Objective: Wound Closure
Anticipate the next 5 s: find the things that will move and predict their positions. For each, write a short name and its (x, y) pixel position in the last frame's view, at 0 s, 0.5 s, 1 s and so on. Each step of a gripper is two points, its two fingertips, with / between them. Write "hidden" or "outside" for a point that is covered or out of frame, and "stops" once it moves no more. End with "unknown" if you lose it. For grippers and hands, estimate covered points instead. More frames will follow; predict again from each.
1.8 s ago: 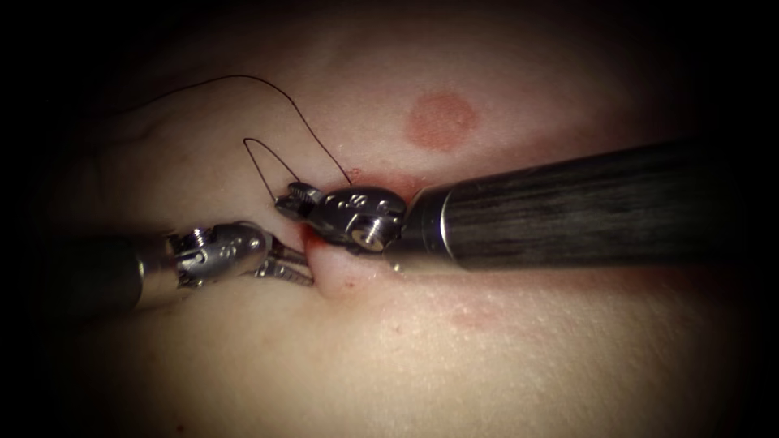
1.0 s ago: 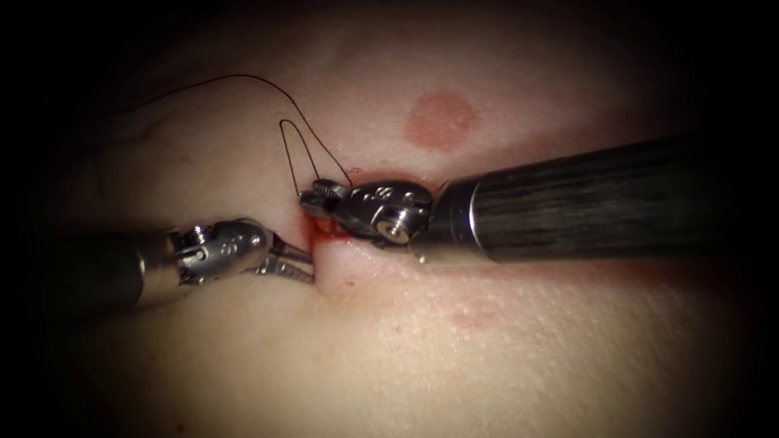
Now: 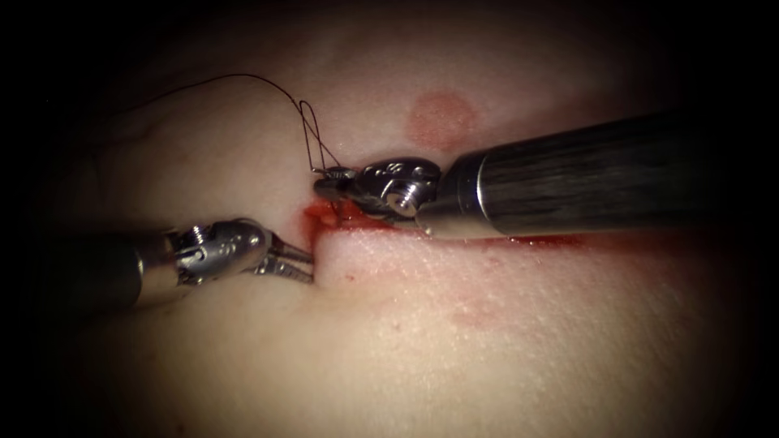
curved suture needle: (331, 202) (332, 192) (335, 185) (335, 182) (330, 194) (324, 219) (319, 248) (320, 265) (319, 285) (321, 288) (333, 255)
black suture thread: (279, 119) (281, 117) (283, 115) (282, 114) (277, 116) (270, 122) (268, 129) (270, 133) (271, 140) (274, 142) (282, 130)
right gripper: (321, 174)/(314, 186) (325, 165)/(316, 178) (327, 155)/(319, 168) (325, 152)/(317, 166) (315, 165)/(306, 179) (306, 183)/(296, 197) (301, 208)/(291, 221) (302, 223)/(293, 237) (308, 247)/(299, 260) (308, 247)/(302, 264) (360, 190)/(338, 227)

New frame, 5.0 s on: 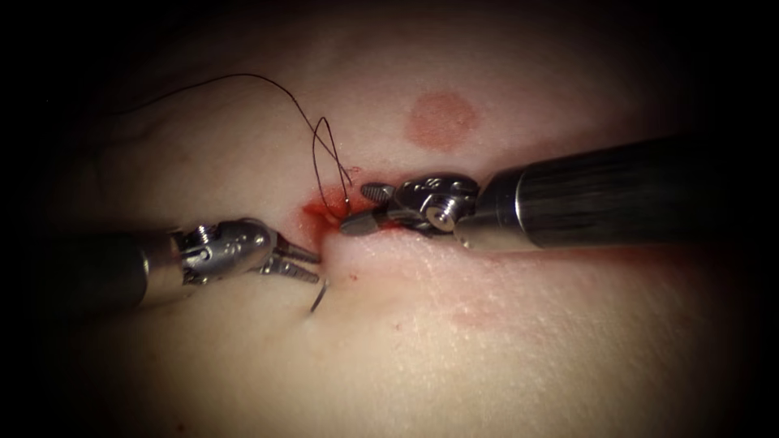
curved suture needle: (333, 255) (333, 255) (333, 254) (333, 254) (336, 249) (339, 244) (341, 240) (339, 240) (327, 262) (317, 283) (324, 279)
right gripper: (360, 190)/(338, 227) (358, 186)/(337, 226) (352, 188)/(332, 228) (344, 191)/(325, 230) (342, 193)/(331, 217) (347, 188)/(341, 203) (350, 182)/(344, 196) (347, 182)/(342, 196) (333, 206)/(327, 219) (325, 231)/(319, 242) (340, 227)/(330, 251)

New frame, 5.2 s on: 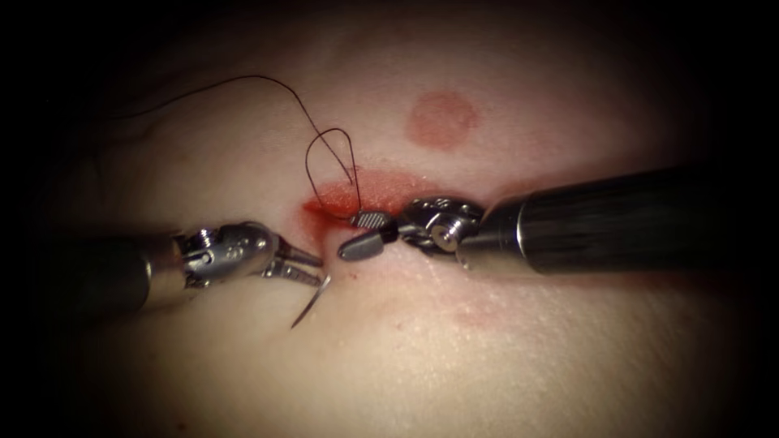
curved suture needle: (331, 273) (342, 249) (341, 246) (341, 246) (340, 246) (340, 247) (340, 246) (331, 252) (318, 264) (286, 280) (256, 282)
black suture thread: (284, 136) (281, 136) (281, 136) (281, 136) (278, 133) (274, 131) (274, 131) (268, 134) (264, 140) (265, 135) (263, 132)
left gripper: (323, 263)/(320, 283) (324, 263)/(323, 282) (309, 268)/(303, 291) (327, 261)/(316, 302) (352, 253)/(342, 295) (357, 259)/(347, 296) (358, 276)/(348, 297) (355, 274)/(352, 288) (333, 280)/(331, 294) (301, 287)/(297, 301) (271, 282)/(265, 297)
right gripper: (352, 220)/(338, 253) (414, 175)/(403, 219) (404, 252)/(397, 302) (418, 254)/(410, 304) (421, 254)/(414, 304) (415, 259)/(408, 308) (417, 258)/(409, 307) (417, 259)/(409, 308) (417, 257)/(408, 307) (412, 252)/(403, 302) (409, 252)/(398, 302)

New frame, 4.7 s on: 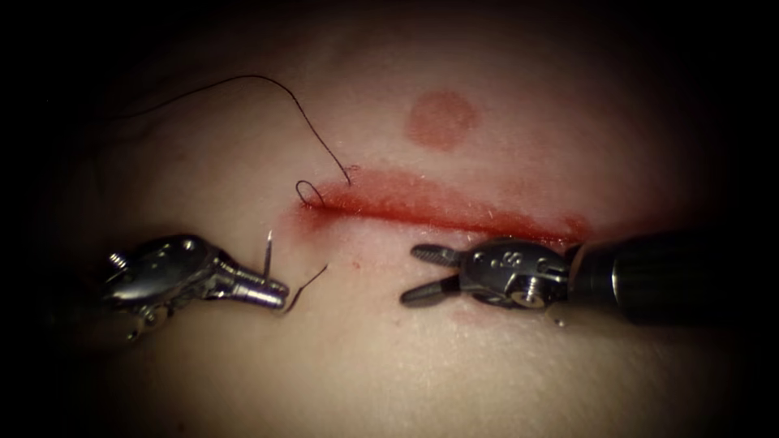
curved suture needle: (274, 286) (244, 280) (230, 245) (233, 139) (219, 63) (188, 31) (161, 23) (158, 19) (166, 22) stops
black suture thread: (265, 133) (262, 132) (287, 133) (303, 135) (301, 141) (299, 149) (293, 151) (286, 156) (266, 205) (264, 219) (264, 219)
left gripper: (288, 290)/(284, 304) (260, 277)/(253, 293) (249, 238)/(242, 258) (268, 134)/(264, 159) (268, 54)/(267, 77) (247, 9)/(248, 30) (210, 1)/(212, 10) (206, 0)/(208, 3) (219, 0)/(224, 11) (222, 0)/(227, 15) (222, 0)/(227, 17)
right gripper: (410, 251)/(400, 301) (408, 253)/(397, 302) (407, 256)/(396, 304) (407, 257)/(396, 305) (392, 253)/(382, 303) (369, 247)/(360, 300) (315, 237)/(309, 288) (302, 272)/(300, 287) (258, 353)/(254, 405) (300, 294)/(299, 355) (307, 254)/(311, 307)

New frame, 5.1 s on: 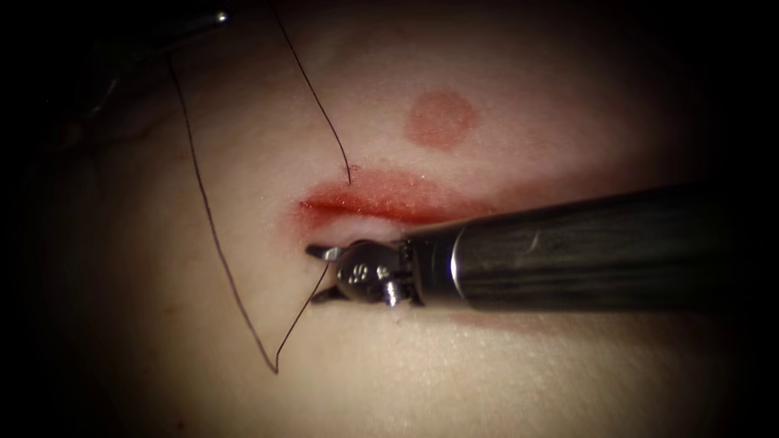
black suture thread: (264, 219) (247, 237) (229, 255) (219, 265) (218, 265) (217, 265) (213, 262) (206, 256) (221, 270) (236, 279) (243, 279)
right gripper: (306, 248)/(310, 301) outside outside outside outside (309, 258)/(327, 307) (303, 259)/(323, 306) (323, 271)/(330, 293) outside outside outside

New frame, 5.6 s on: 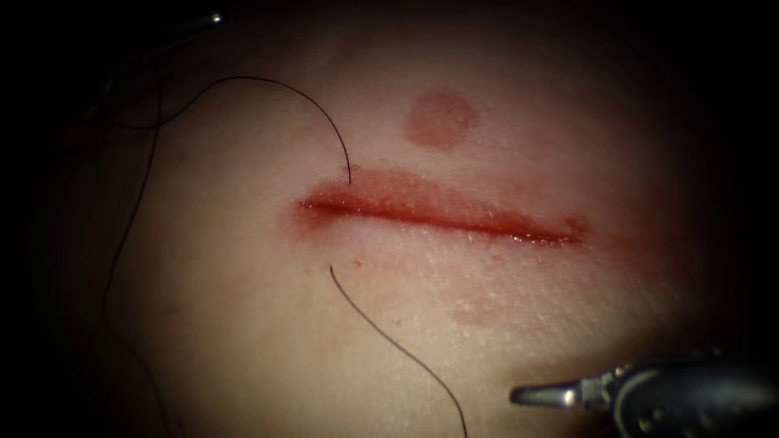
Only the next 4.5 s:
left gripper: (218, 0)/(223, 17) (227, 3)/(230, 23) (236, 6)/(238, 29) (240, 12)/(242, 35) stops
right gripper: (511, 395)/(506, 436) (435, 338)/(420, 394) (359, 281)/(333, 350) (335, 252)/(302, 308) (346, 243)/(316, 296) (346, 247)/(321, 294) (341, 260)/(329, 283) (355, 246)/(332, 290) (348, 253)/(324, 297) (344, 258)/(325, 296)

